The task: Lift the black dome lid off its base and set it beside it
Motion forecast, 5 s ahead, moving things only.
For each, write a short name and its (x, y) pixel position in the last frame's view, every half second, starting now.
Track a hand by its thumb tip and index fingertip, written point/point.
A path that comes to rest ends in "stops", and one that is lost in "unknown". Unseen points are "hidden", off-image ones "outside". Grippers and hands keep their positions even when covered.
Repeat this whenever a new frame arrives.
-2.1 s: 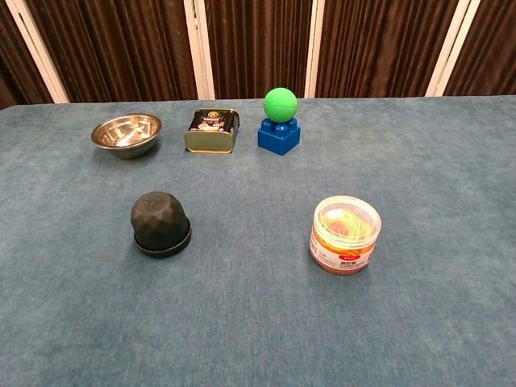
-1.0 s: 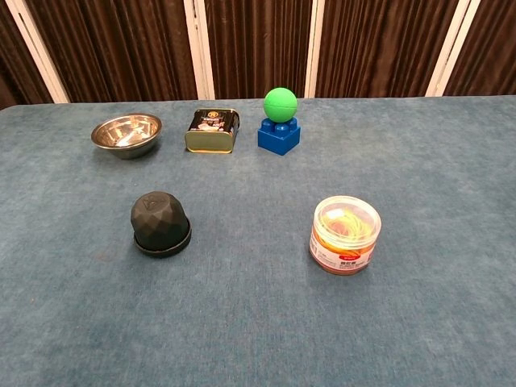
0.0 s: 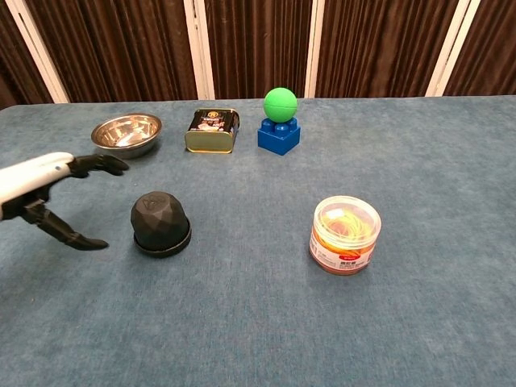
black faceted dome lid: (160, 220) (160, 220) (160, 220) (161, 222) (160, 224) (156, 207) (135, 133) (146, 121) (181, 164) (153, 152) (124, 130)
black round base tray: (163, 235) (163, 235) (163, 235) (164, 237) (164, 237) (162, 221) (140, 139) (155, 130) (201, 185) (165, 167) (132, 143)
white and black robot hand: (106, 245)/(123, 173) (138, 255)/(150, 189) (155, 262)/(171, 196) (162, 261)/(178, 200) (163, 261)/(178, 202) (160, 244)/(175, 185) (130, 169)/(162, 109) (144, 156)/(171, 95) (192, 195)/(198, 135) (150, 179)/(173, 125) (120, 169)/(152, 107)

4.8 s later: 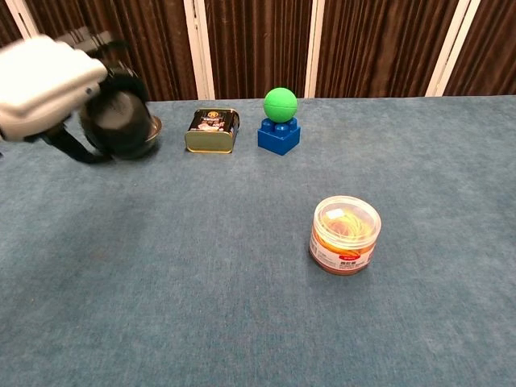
black faceted dome lid: (117, 121) (134, 142) (134, 102) (129, 124) (123, 134) (133, 176) (148, 203) (162, 213) (167, 218) (169, 219) (174, 213)
black round base tray: (122, 133) (147, 159) (158, 121) (143, 142) (141, 155) (145, 193) (154, 218) (167, 228) (171, 232) stops
white and black robot hand: (107, 158)/(145, 98) (139, 185)/(162, 122) (150, 137)/(148, 76) (134, 170)/(158, 105) (132, 181)/(150, 105) (141, 216)/(156, 153) (154, 239)/(167, 183) (164, 247)/(176, 193) (161, 246)/(176, 184) (156, 238)/(170, 182) (165, 227)/(172, 183)

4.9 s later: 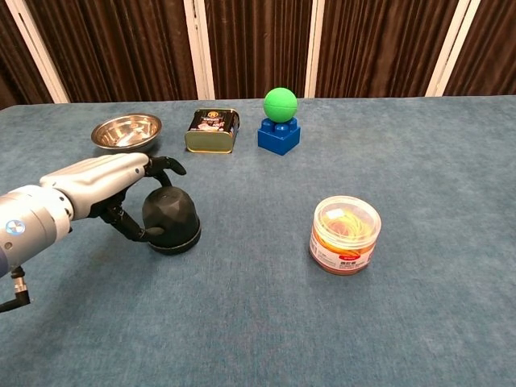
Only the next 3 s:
black faceted dome lid: (171, 217) (189, 199) (213, 193) (239, 201) (249, 203) stops
white and black robot hand: (162, 231)/(169, 187) (178, 213)/(185, 165) (203, 207)/(208, 157) (232, 223)/(236, 165) (199, 215)/(209, 127) (115, 173)/(133, 52) outside

